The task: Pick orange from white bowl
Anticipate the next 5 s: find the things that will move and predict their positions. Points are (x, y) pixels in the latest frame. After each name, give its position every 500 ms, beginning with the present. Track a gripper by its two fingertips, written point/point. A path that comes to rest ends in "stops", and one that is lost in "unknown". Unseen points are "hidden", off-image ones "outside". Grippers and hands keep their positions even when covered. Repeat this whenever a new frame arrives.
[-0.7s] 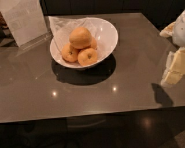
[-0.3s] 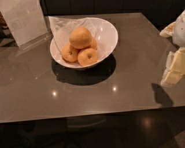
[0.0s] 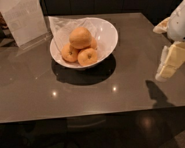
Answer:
robot gripper: (159, 79)/(154, 31) (139, 66)/(129, 23) (126, 59)/(115, 20) (119, 56)/(108, 18) (110, 54)/(98, 20) (99, 53)/(87, 23) (90, 53)/(78, 25) (85, 52)/(76, 27) (82, 50)/(76, 29) (81, 49)/(77, 30) (81, 49)/(77, 30)

